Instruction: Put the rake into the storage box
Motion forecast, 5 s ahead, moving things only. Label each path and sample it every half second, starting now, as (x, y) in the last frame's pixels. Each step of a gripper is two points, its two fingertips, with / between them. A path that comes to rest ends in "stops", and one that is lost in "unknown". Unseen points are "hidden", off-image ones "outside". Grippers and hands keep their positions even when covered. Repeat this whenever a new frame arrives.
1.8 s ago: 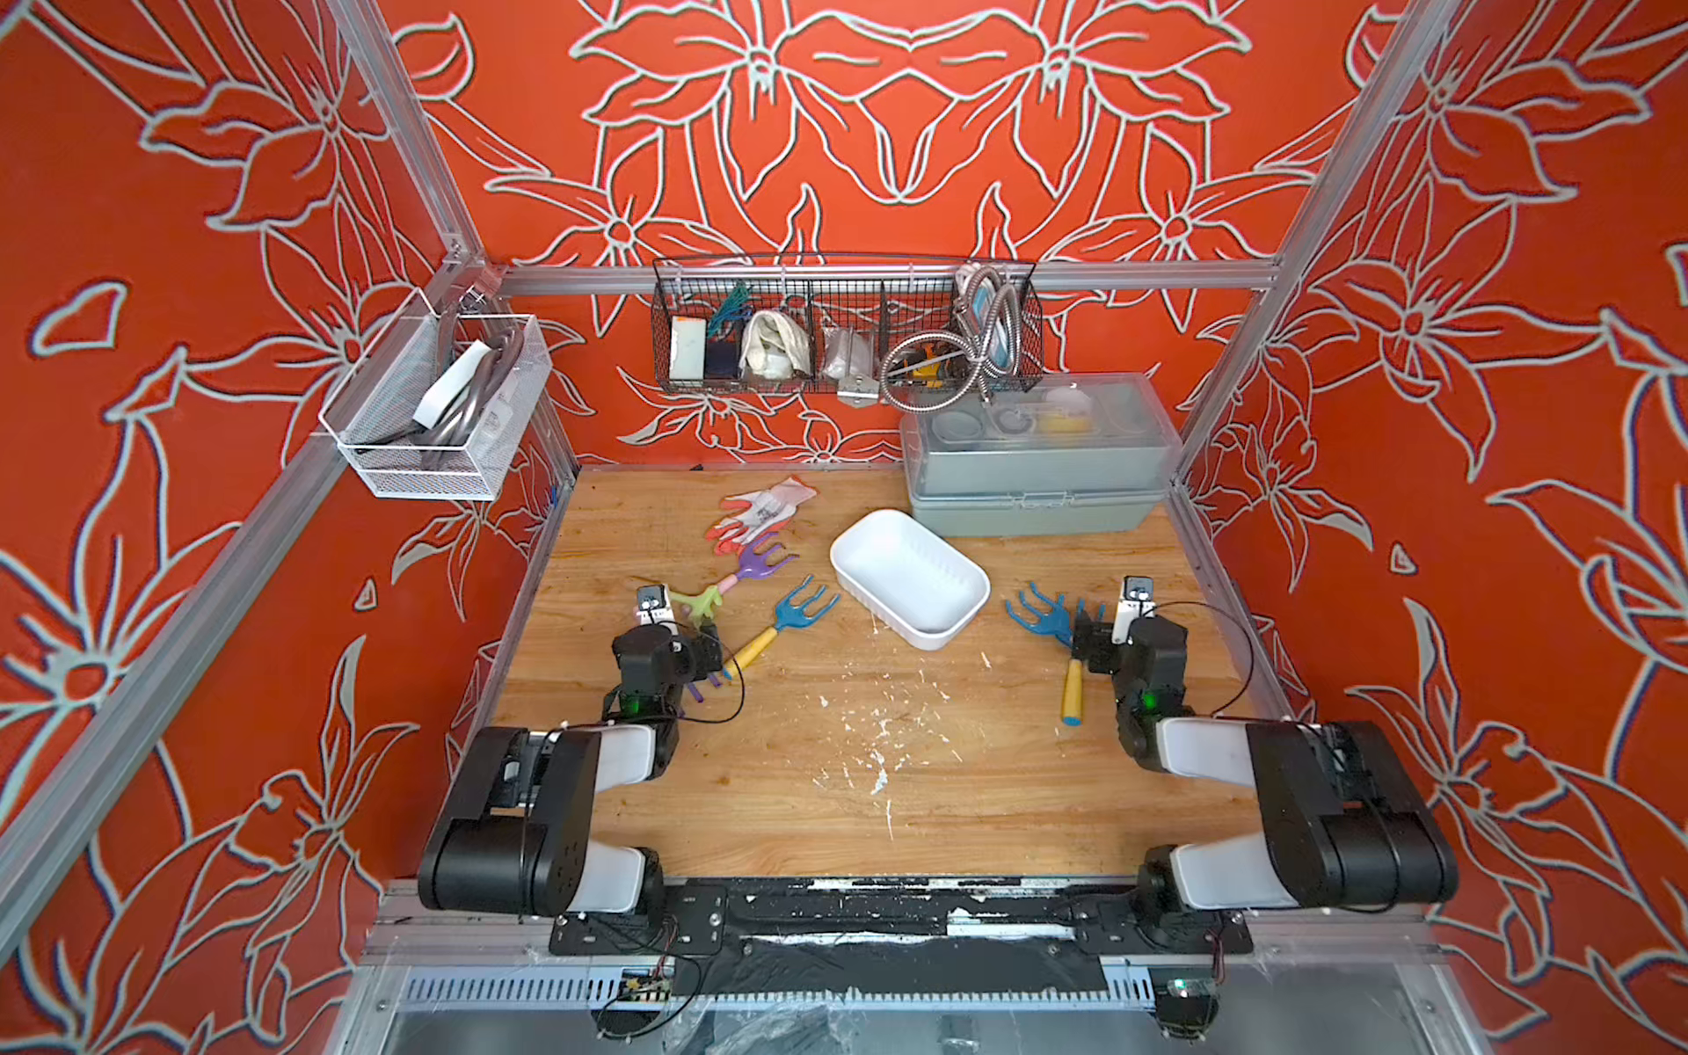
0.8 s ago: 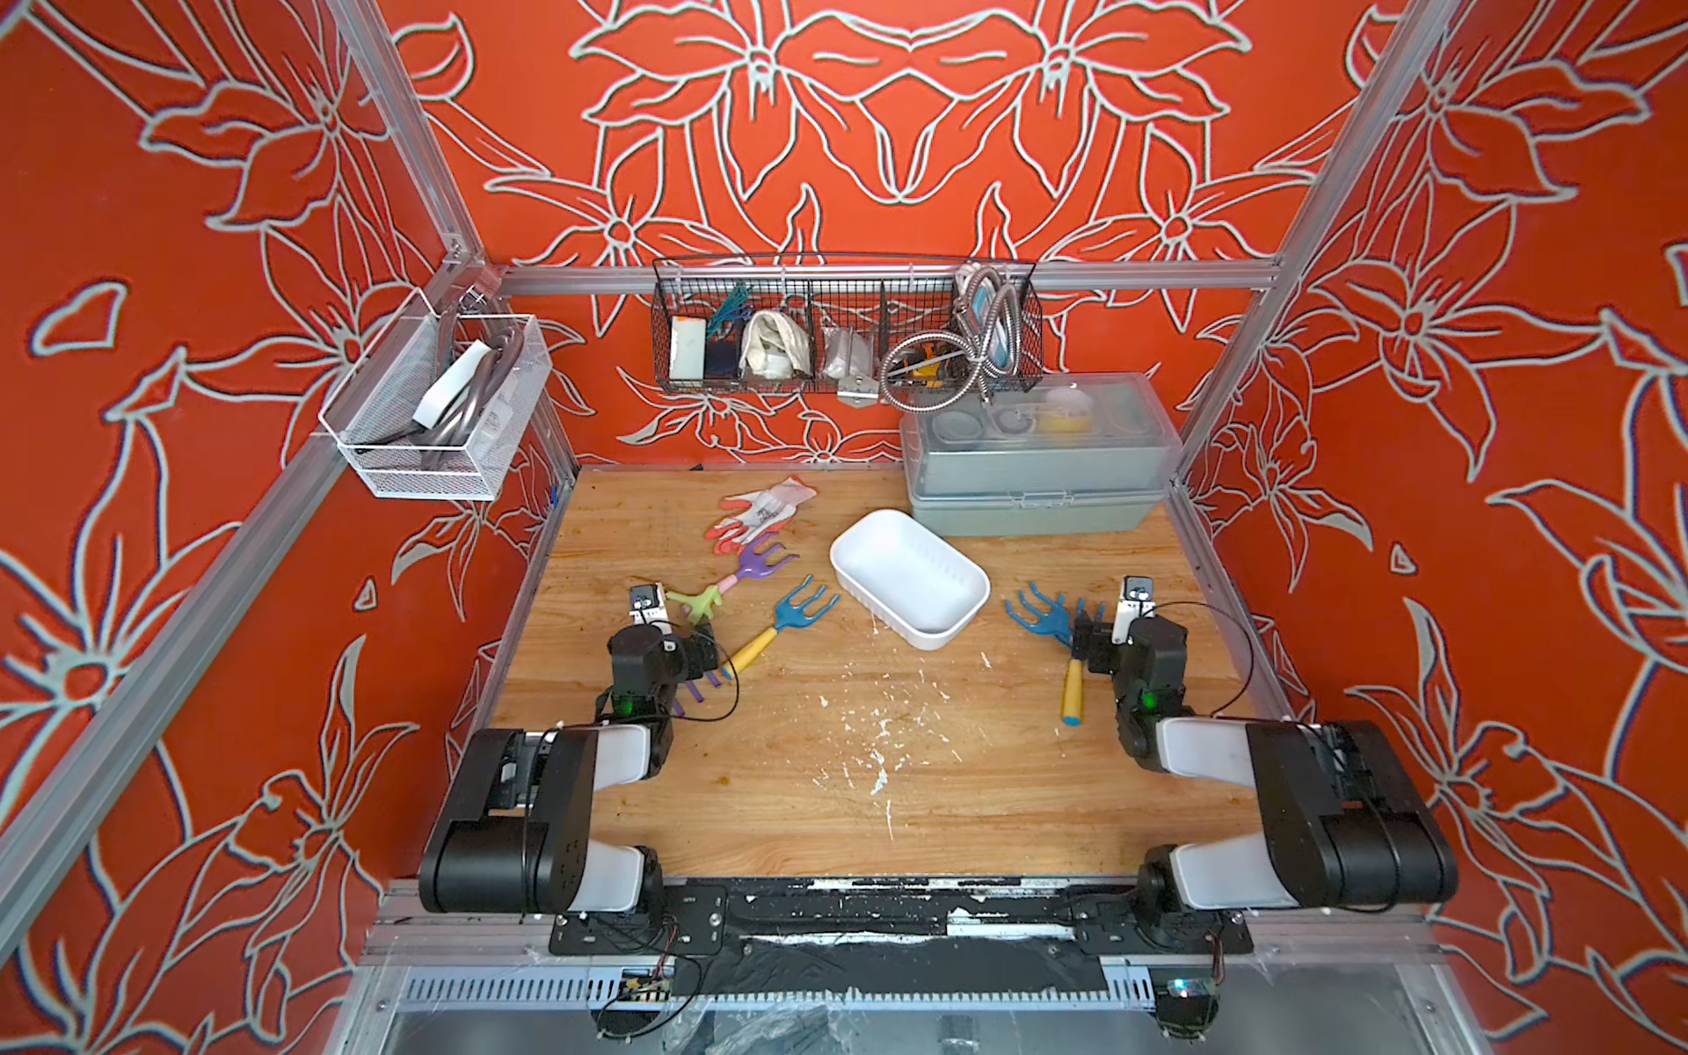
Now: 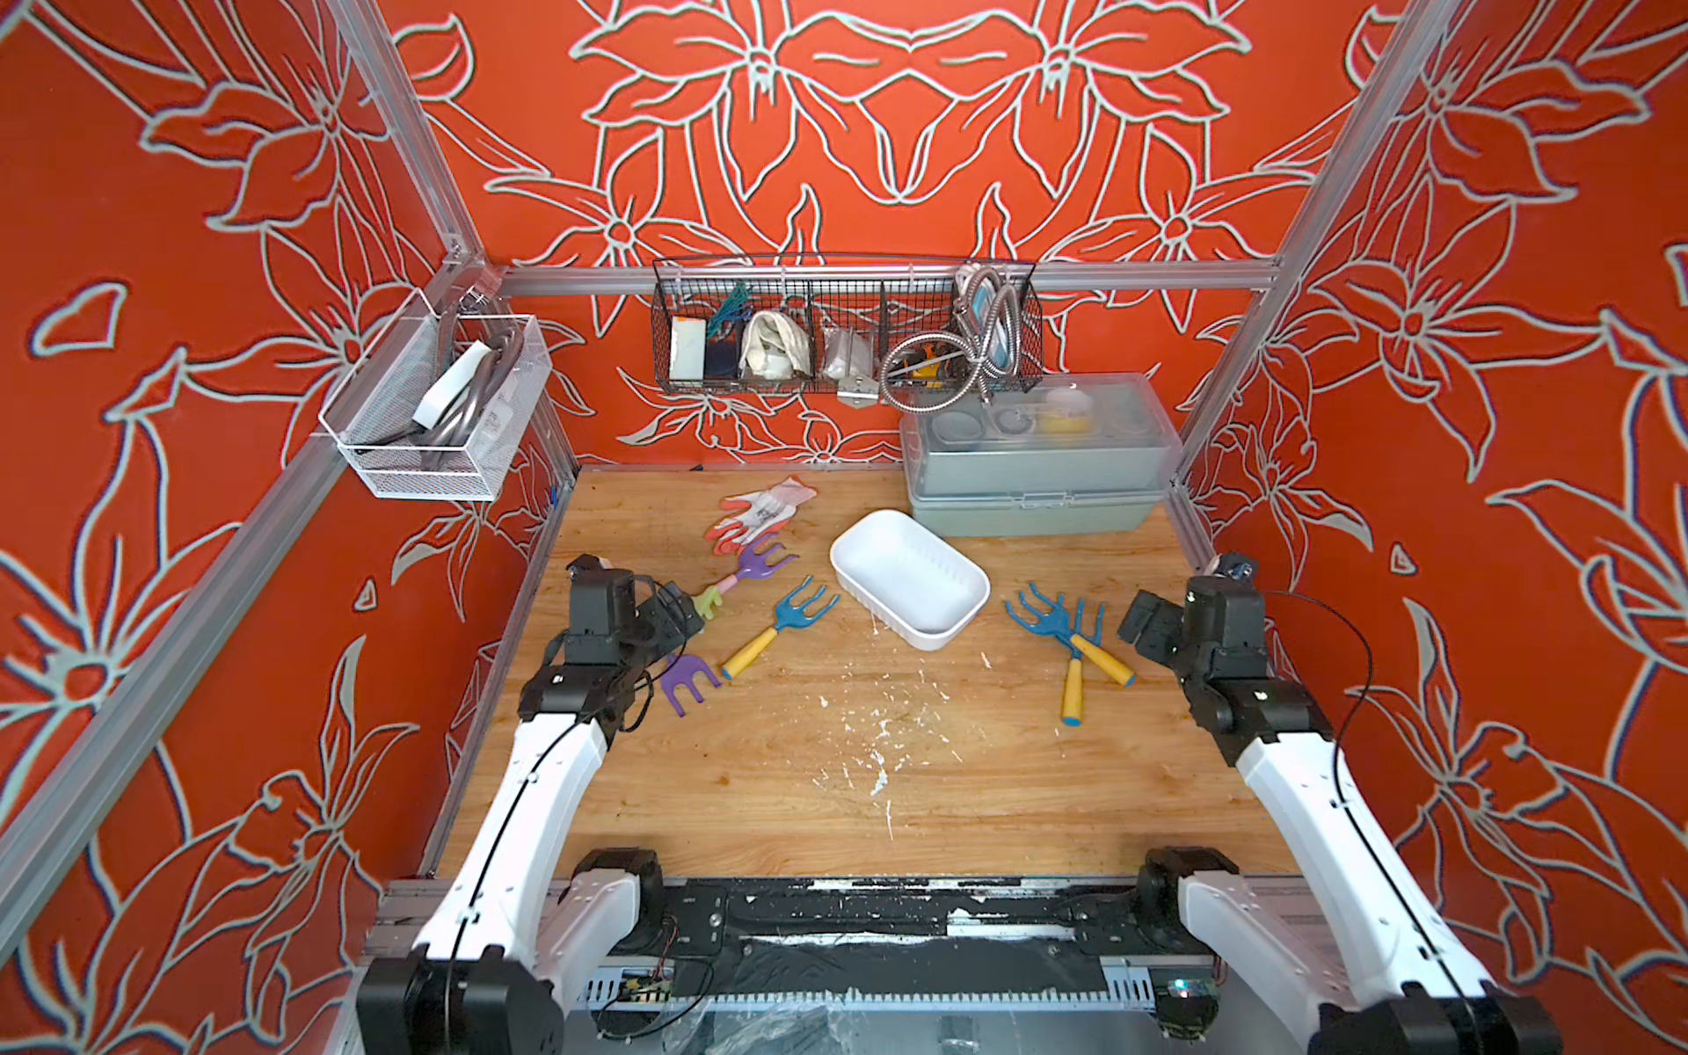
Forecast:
white storage box: (910, 578) (910, 578) (910, 578) (910, 578) (906, 579) (896, 591) (905, 615) (931, 629) (928, 659) stops
robot's left gripper: (633, 636)/(687, 600) (694, 700)/(729, 673) (717, 715)/(751, 688) (729, 696)/(763, 670) (733, 683)/(768, 659) (735, 679)/(771, 655) (733, 691)/(768, 665) (732, 696)/(766, 669) (724, 704)/(759, 677) (711, 668)/(750, 651) (709, 643)/(751, 639)
robot's right gripper: (1140, 603)/(1213, 636) (1093, 658)/(1141, 678) (1033, 630)/(1076, 643) (986, 581)/(1013, 585) (968, 568)/(992, 568) (958, 597)/(972, 596) (969, 626)/(972, 626) (1003, 687)/(1006, 689) (979, 714)/(995, 731) (974, 682)/(1013, 718) (975, 690)/(1023, 684)

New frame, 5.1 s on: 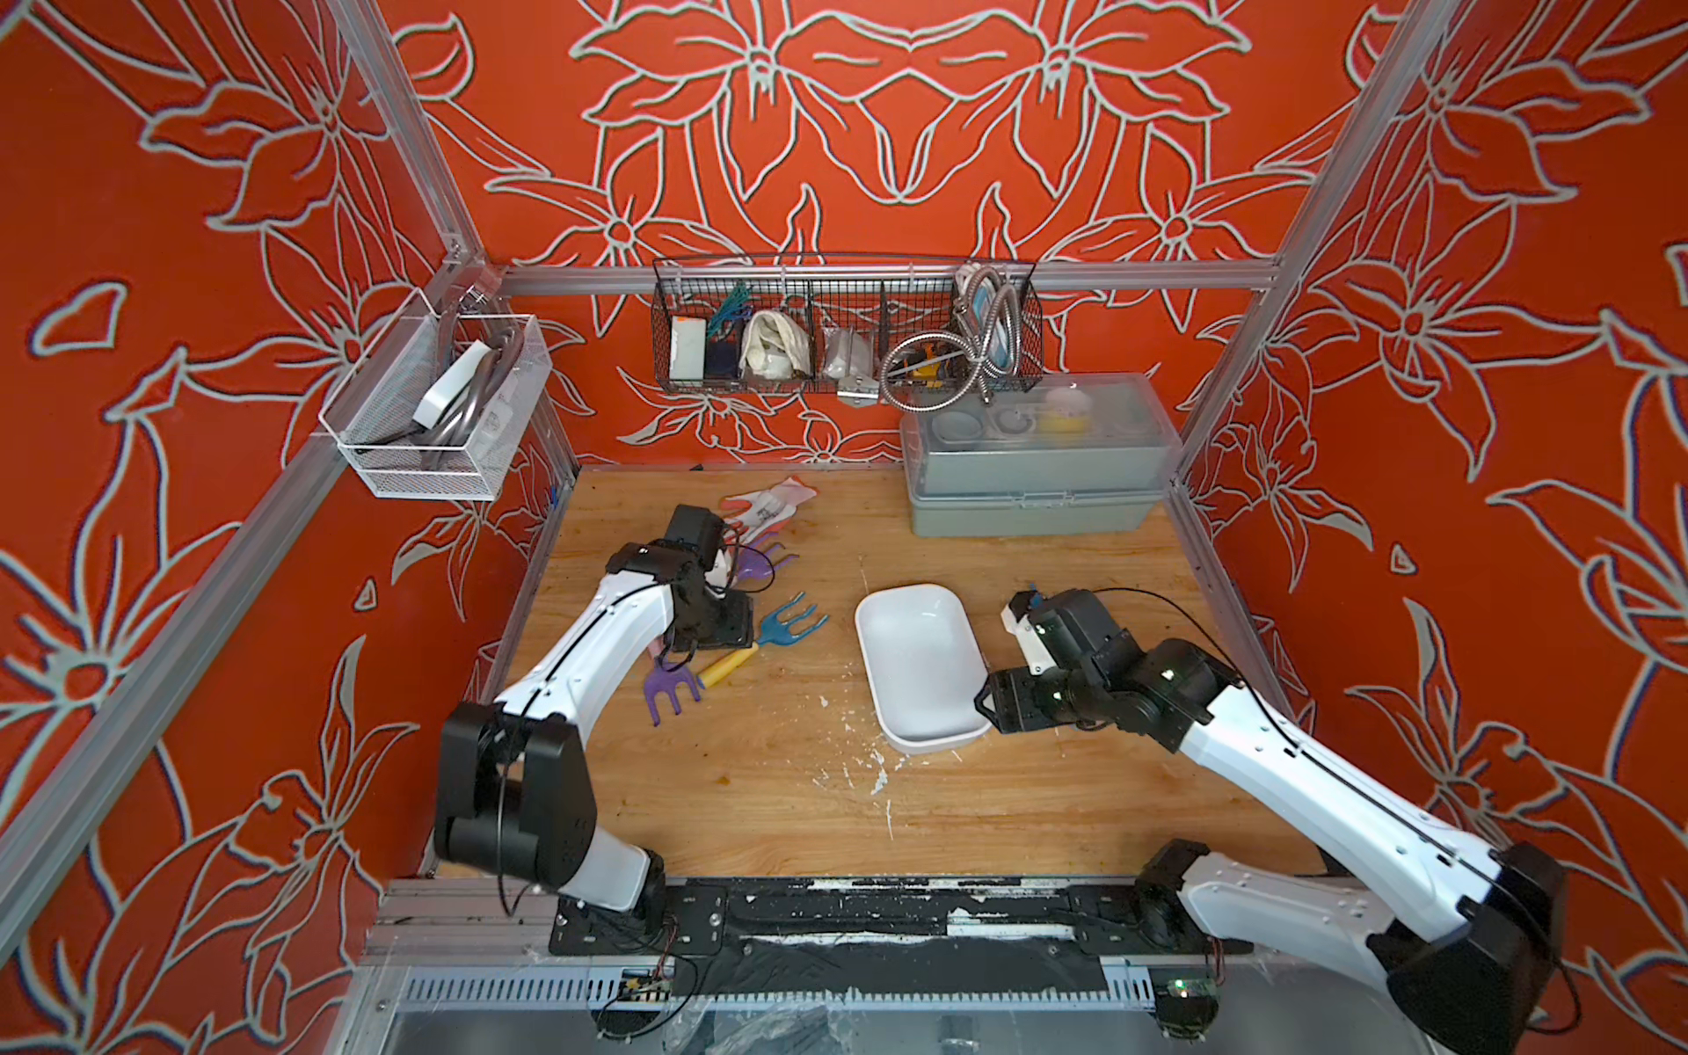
blue hand fork with yellow handle: (765, 644) (765, 644) (765, 647) (770, 664) (792, 666) (862, 646) (910, 667) stops
robot's left gripper: (712, 640)/(752, 637) (732, 646)/(766, 649) (738, 661)/(768, 664) (763, 677)/(772, 678) (779, 670)/(789, 668) (864, 660)/(873, 656) (912, 675)/(921, 672) (903, 670)/(929, 660) (895, 652)/(921, 644) (835, 656)/(862, 647) (793, 660)/(821, 647)
robot's right gripper: (981, 702)/(1028, 694) (970, 710)/(1011, 698) (959, 700)/(997, 688) (966, 701)/(1002, 691) (989, 709)/(1029, 701) (999, 710)/(1040, 704) (1019, 714)/(1062, 709) (1018, 717)/(1063, 713) (1017, 709)/(1060, 708) (978, 676)/(1022, 682) (946, 648)/(989, 654)

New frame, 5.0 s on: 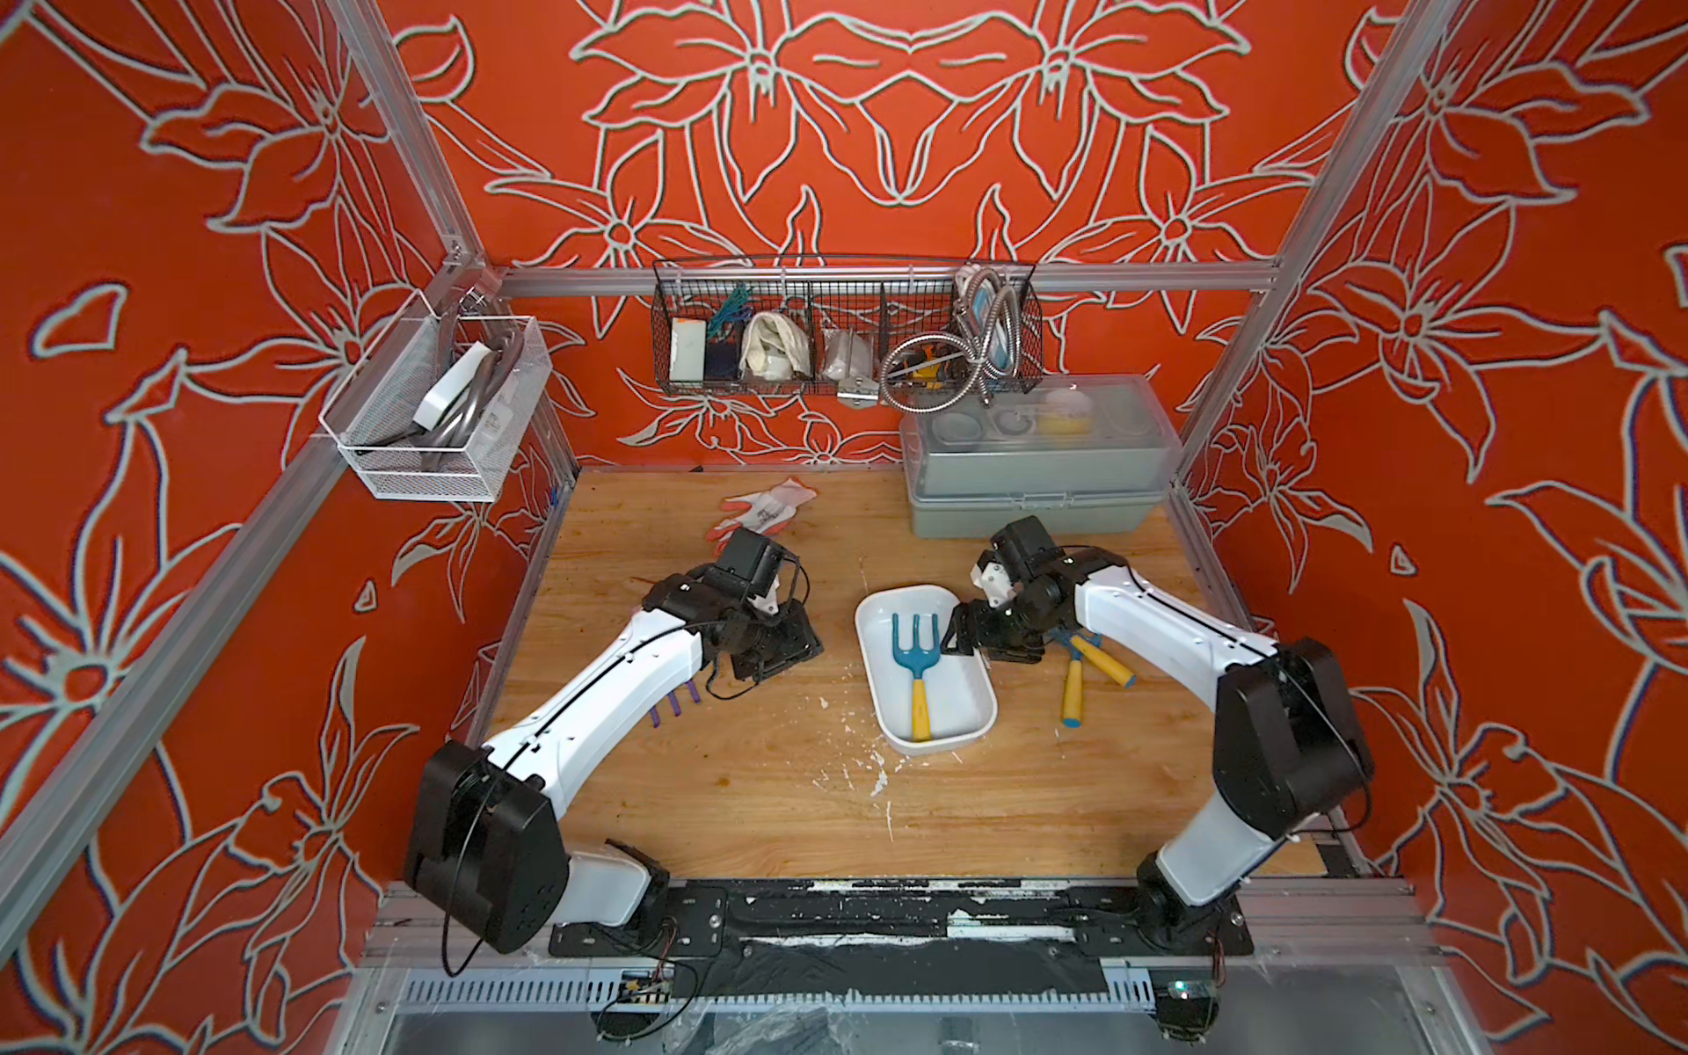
white storage box: (926, 665) (901, 668) stops
robot's right gripper: (946, 648)/(989, 654) (911, 649)/(949, 653) (969, 629)/(1001, 629) (1053, 619)/(1094, 612) (1058, 630)/(1099, 628) (1047, 635)/(1078, 636) (1050, 639)/(1071, 639) (1055, 639)/(1066, 639) (1057, 630)/(1064, 630) (1052, 643)/(1075, 644) (1052, 646)/(1070, 647)

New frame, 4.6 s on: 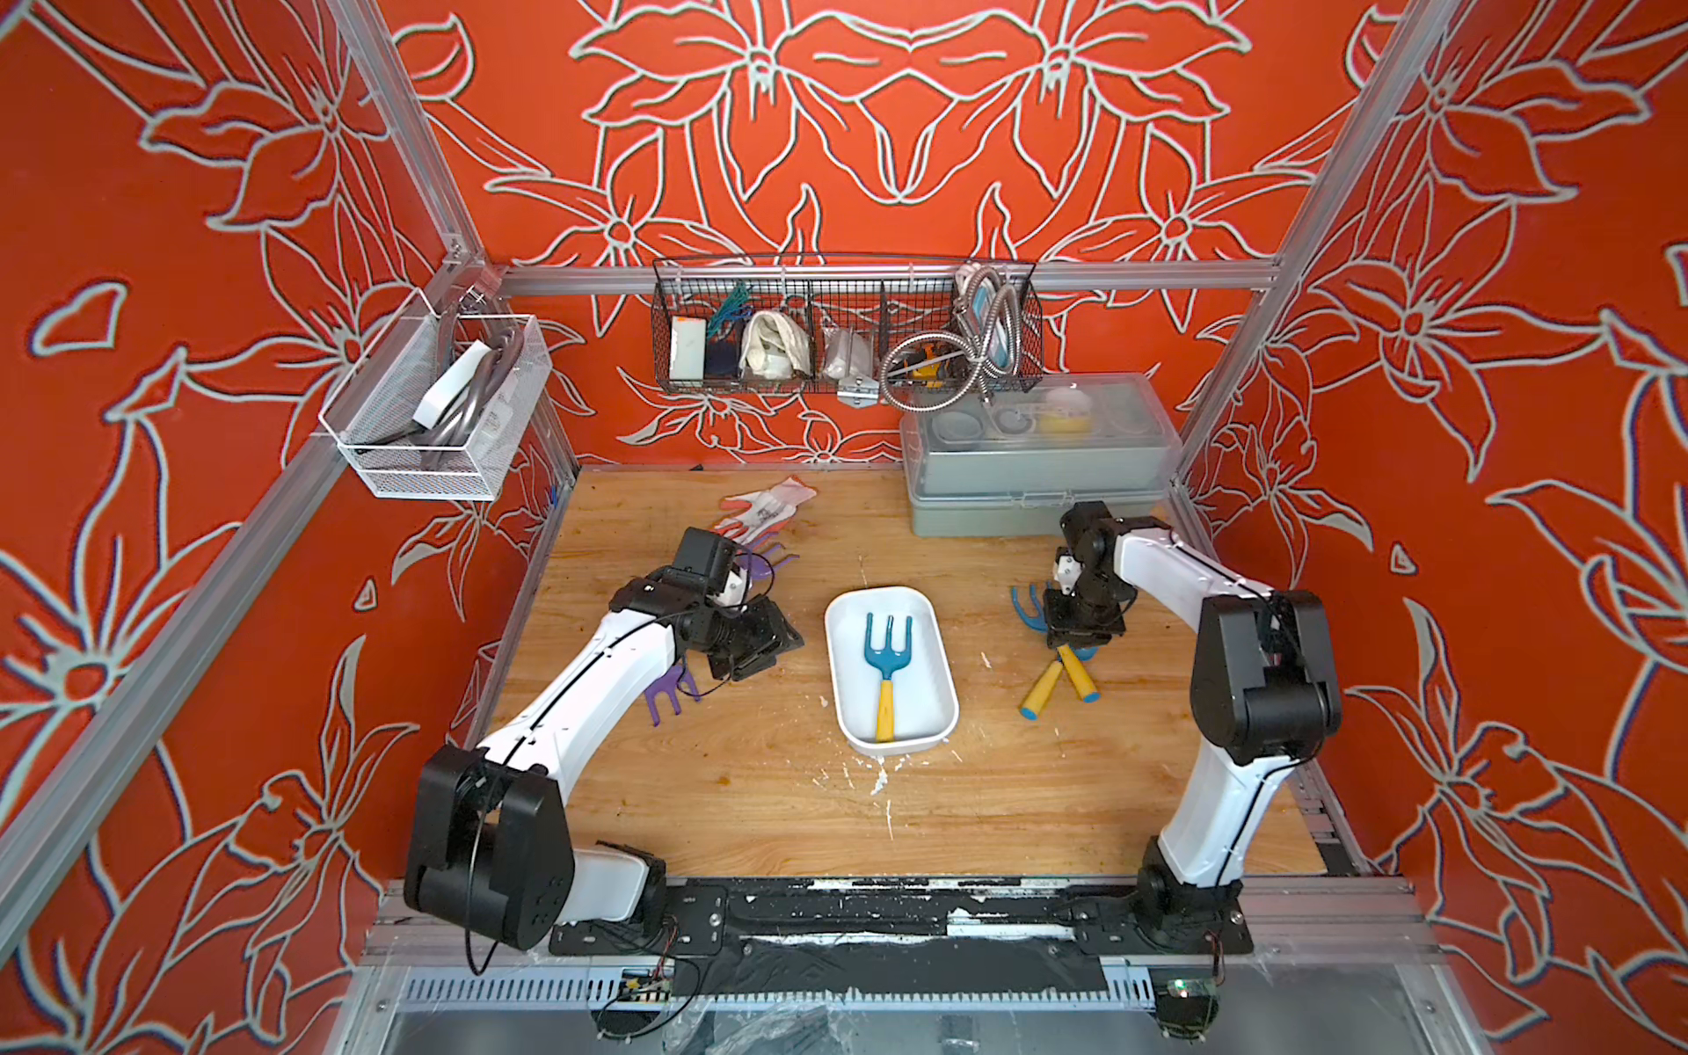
blue claw rake with yellow handle: (1055, 641) (1054, 641) (1052, 641) (1028, 617) (947, 633) (912, 649) (901, 666) stops
robot's left gripper: (776, 659)/(801, 642) (777, 659)/(802, 642) (775, 663)/(800, 646) (774, 661)/(799, 644) (764, 681)/(789, 663) (755, 701)/(780, 682) (754, 703)/(779, 683) (763, 687)/(788, 668) (778, 680)/(801, 662) stops
robot's right gripper: (1053, 644)/(1074, 646) (1051, 648)/(1069, 649) (1054, 650)/(1063, 650) (1042, 621)/(1052, 623) (940, 640)/(949, 642) (911, 658)/(920, 659) (904, 657)/(930, 660) (929, 637)/(954, 641) (985, 629)/(1018, 640) (1020, 645)/(1062, 662) (1024, 662)/(1056, 676)

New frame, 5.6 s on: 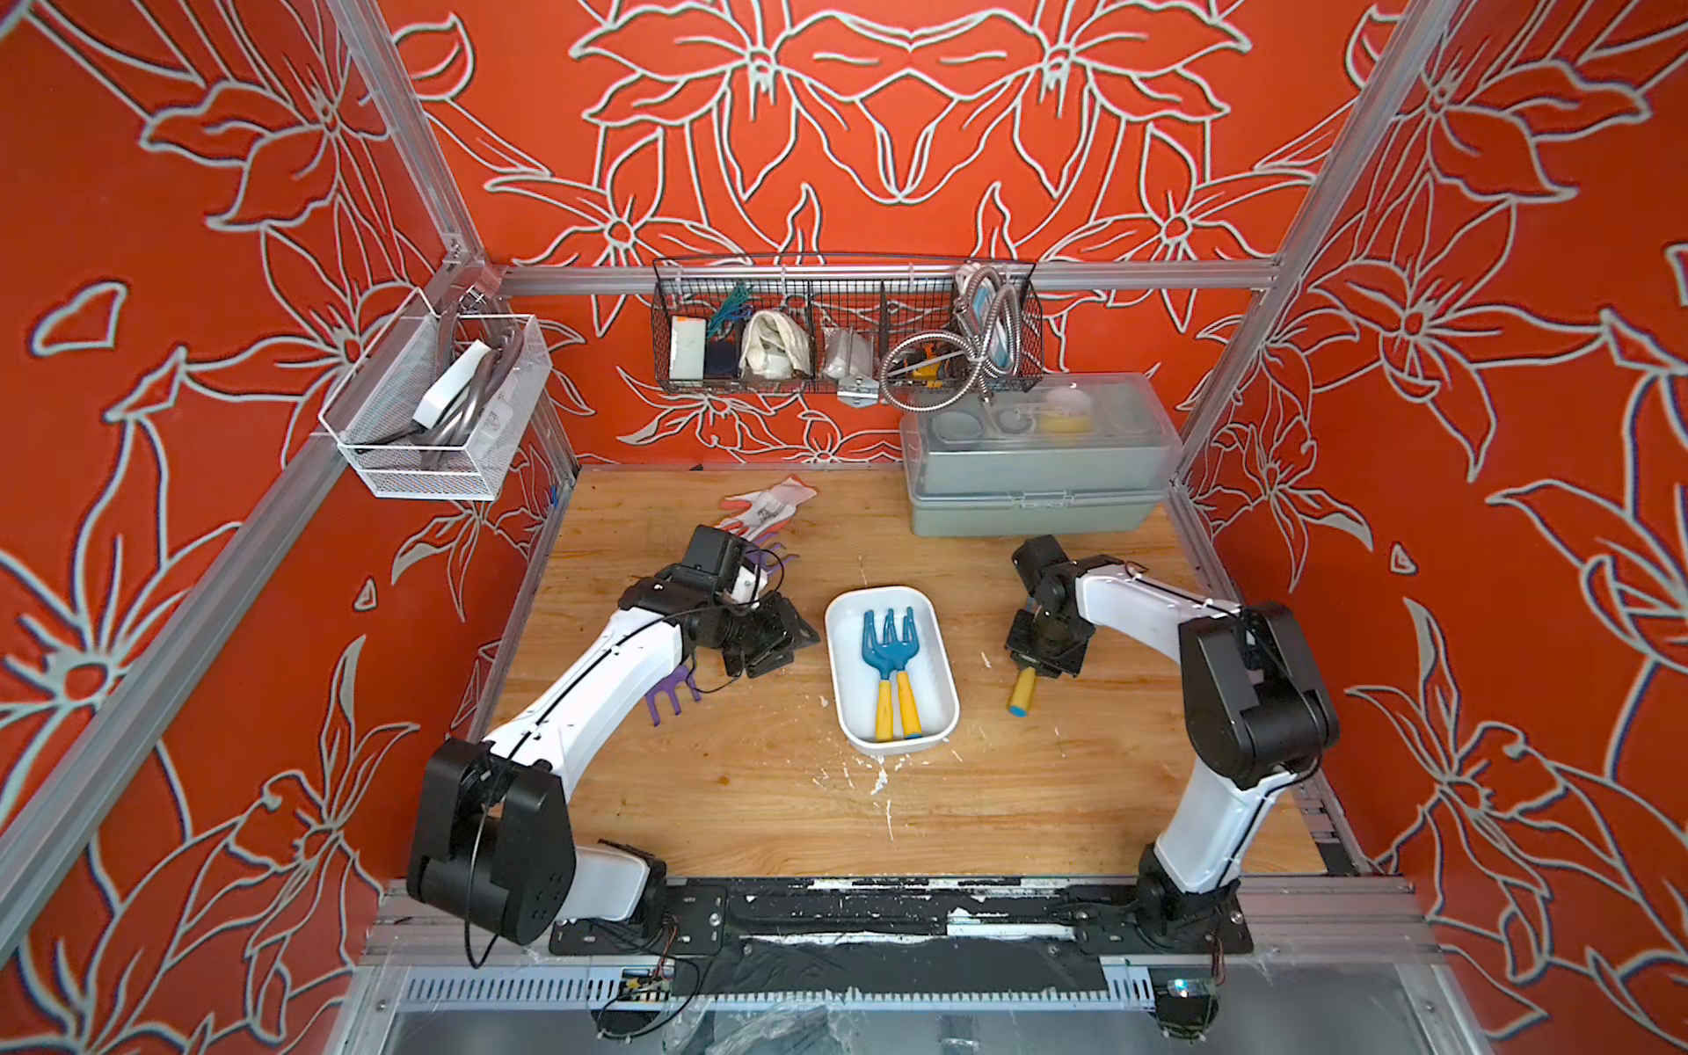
blue rake with yellow handle: (1034, 654) (1031, 646) (1005, 632) (945, 641) (900, 654) (873, 667) stops
robot's left gripper: (795, 657)/(818, 640) (795, 666)/(818, 647) (814, 673)/(837, 652) (841, 671)/(864, 650) (817, 661)/(840, 638) (757, 674)/(779, 647) (751, 679)/(774, 652) (737, 654)/(763, 629) (698, 643)/(724, 617) (661, 666)/(684, 642) (653, 653)/(678, 636)
robot's right gripper: (1027, 667)/(1038, 672) (1027, 660)/(1038, 665) (1002, 649)/(1012, 652) (943, 652)/(953, 654) (897, 664)/(907, 666) (872, 679)/(883, 680) (856, 659)/(894, 662) (912, 600)/(958, 593) (964, 610)/(1013, 608) (942, 635)/(982, 634) (932, 644)/(971, 644)

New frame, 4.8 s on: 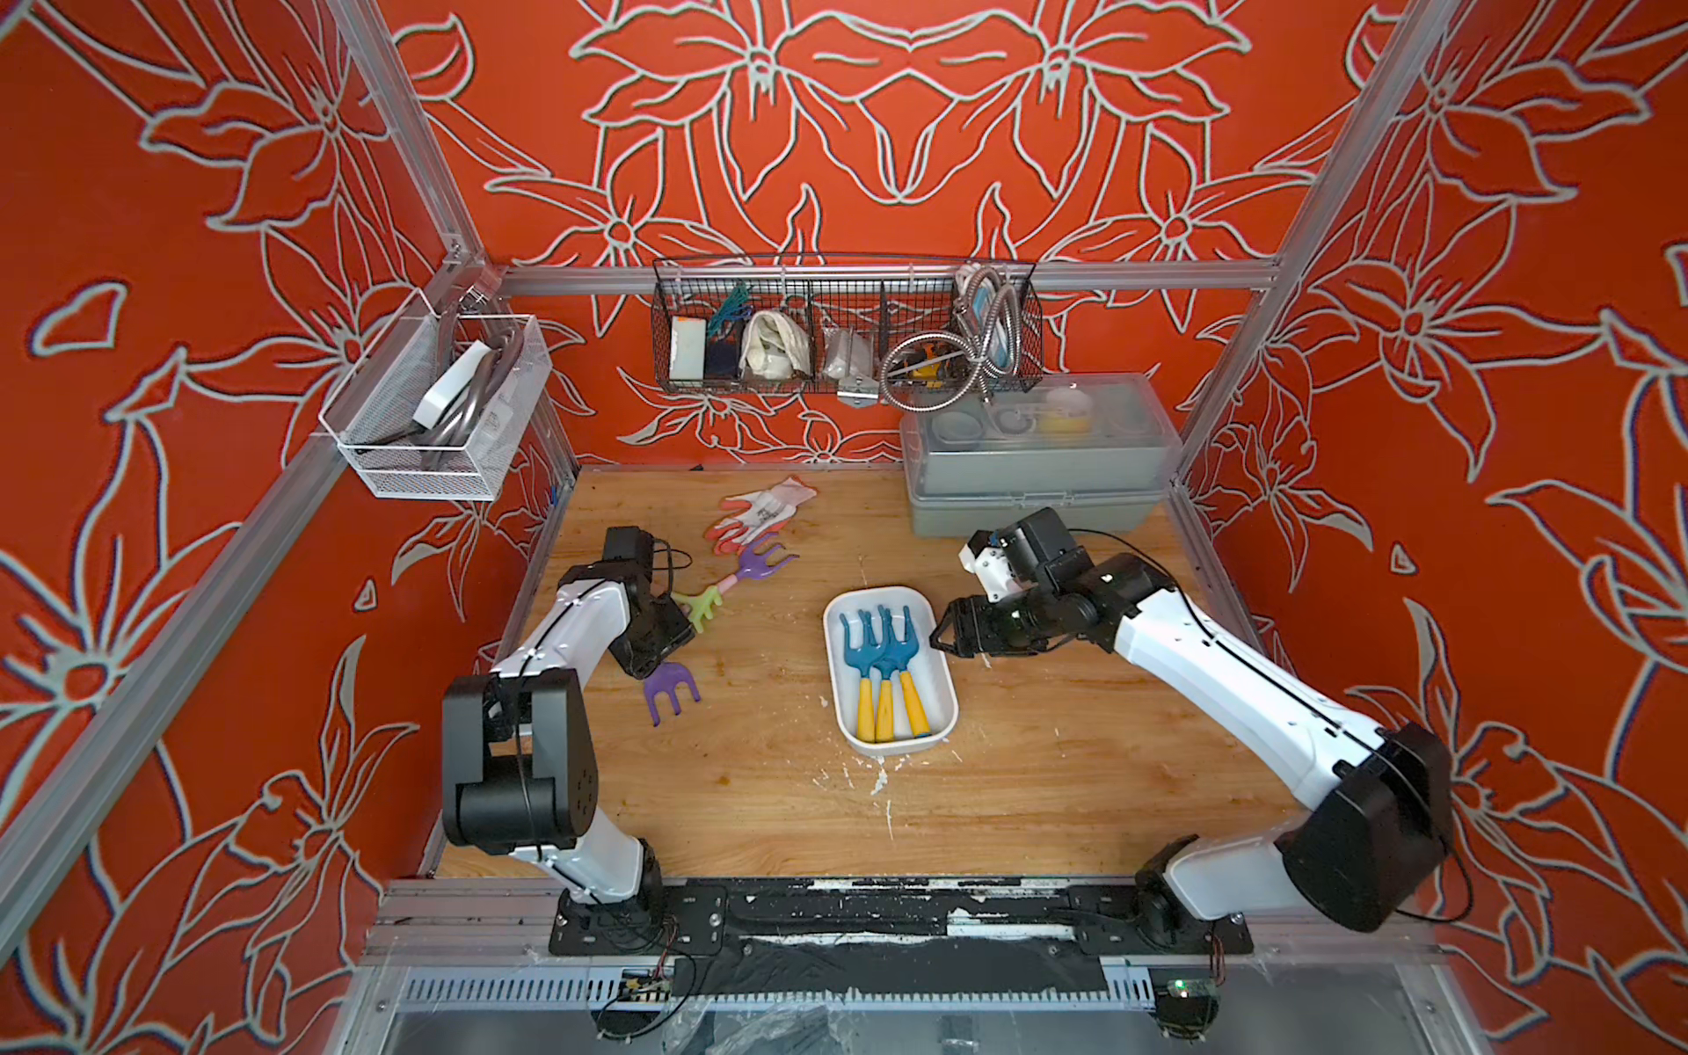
purple rake with pink handle: (662, 665) (662, 665) (662, 665) (660, 669) (662, 673) (694, 670) (768, 663) (822, 663) (875, 664) (899, 673) (899, 678)
robot's left gripper: (656, 662)/(682, 643) (647, 659)/(671, 643) (644, 659)/(665, 646) (648, 661)/(658, 655) (648, 666)/(657, 659) (683, 655)/(692, 648) (762, 640)/(771, 635) (842, 650)/(852, 646) (895, 649)/(904, 645) (896, 648)/(920, 641) (881, 624)/(909, 619)
robot's right gripper: (935, 641)/(974, 641) (922, 642)/(960, 643) (913, 638)/(949, 639) (913, 640)/(949, 640) (920, 642)/(956, 640) (938, 662)/(975, 661) (944, 663)/(981, 663) (960, 652)/(996, 654) (971, 655)/(1009, 658) stops

